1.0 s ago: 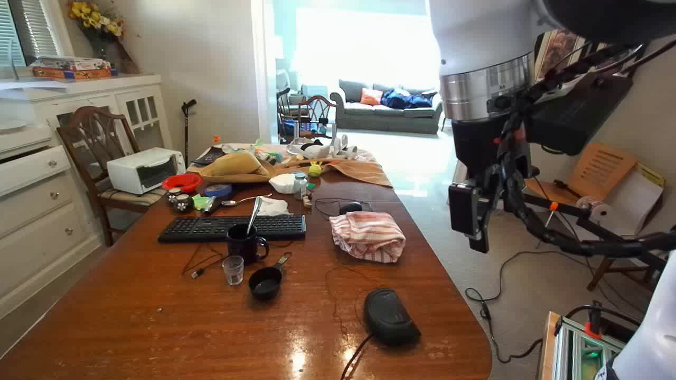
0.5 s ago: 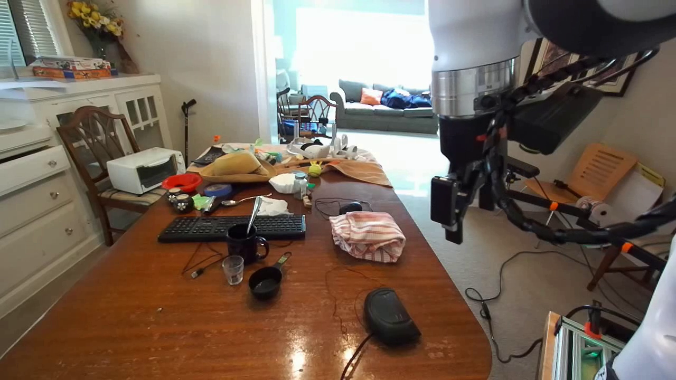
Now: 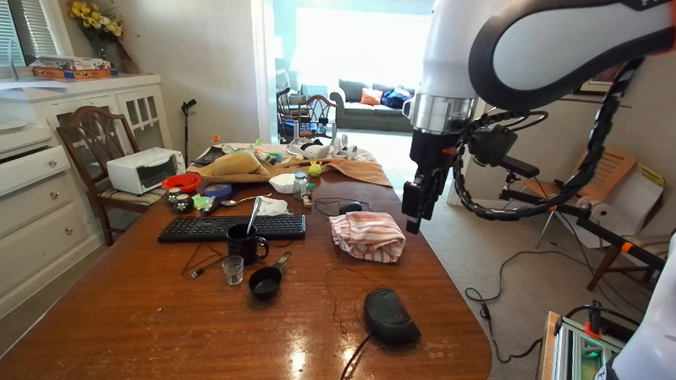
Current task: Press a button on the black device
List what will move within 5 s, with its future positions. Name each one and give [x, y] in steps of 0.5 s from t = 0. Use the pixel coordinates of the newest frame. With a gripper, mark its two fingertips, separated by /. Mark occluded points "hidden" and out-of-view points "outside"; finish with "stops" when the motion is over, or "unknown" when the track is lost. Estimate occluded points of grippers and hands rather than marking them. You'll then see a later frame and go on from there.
gripper: [425, 218]/[413, 231] [420, 241]/[420, 242] [417, 254]/[418, 254] [421, 256]/[421, 256] [427, 265]/[427, 266] [427, 277]/[427, 277] [421, 286]/[421, 286] [410, 291]/[410, 291] [404, 297]/[404, 297] [400, 302]/[400, 302] [401, 303]/[401, 304]

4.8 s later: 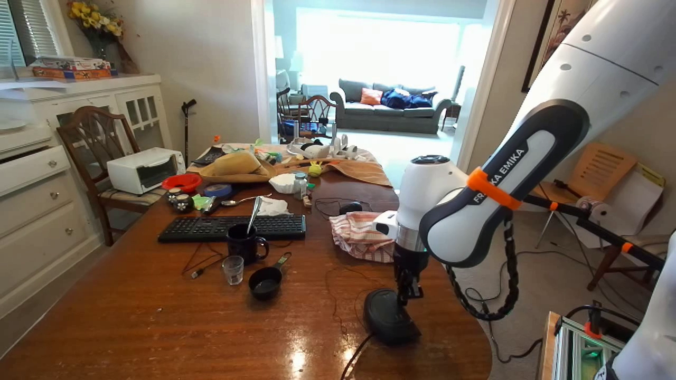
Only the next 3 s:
gripper: [401, 303]/[402, 304] [401, 303]/[401, 304] [403, 303]/[403, 303] [396, 299]/[396, 299] [392, 265]/[395, 279] [407, 243]/[402, 273] [419, 242]/[400, 267]

